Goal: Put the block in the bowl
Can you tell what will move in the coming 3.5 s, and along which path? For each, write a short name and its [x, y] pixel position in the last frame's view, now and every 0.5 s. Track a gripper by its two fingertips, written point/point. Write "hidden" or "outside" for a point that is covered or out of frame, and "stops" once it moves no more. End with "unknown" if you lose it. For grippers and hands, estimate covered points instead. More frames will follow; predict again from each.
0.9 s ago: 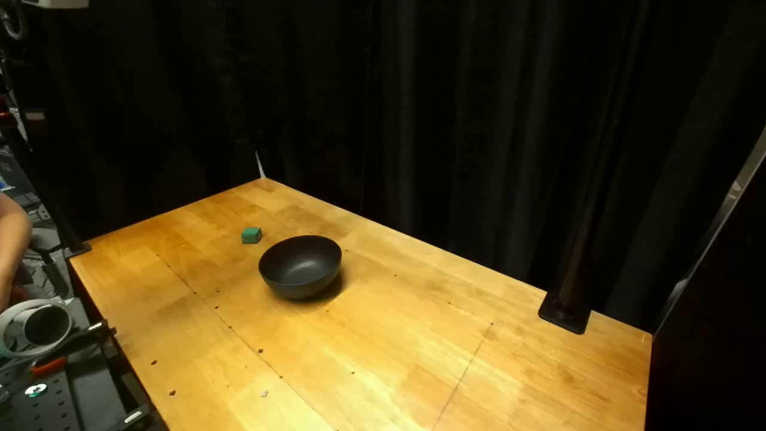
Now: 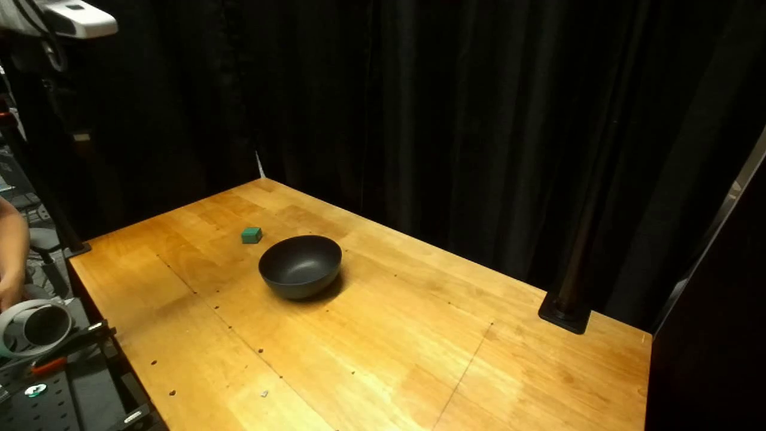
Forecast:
green block: [251, 236] [251, 236] [251, 236] [251, 236] [251, 236] [258, 236] [270, 235] [282, 235]
gripper: [89, 151]/[79, 130] [181, 196]/[168, 180] [231, 220]/[219, 206] [246, 230]/[236, 214] [254, 237]/[245, 222] [254, 237]/[250, 231] [256, 216]/[254, 210] [285, 206]/[284, 202]

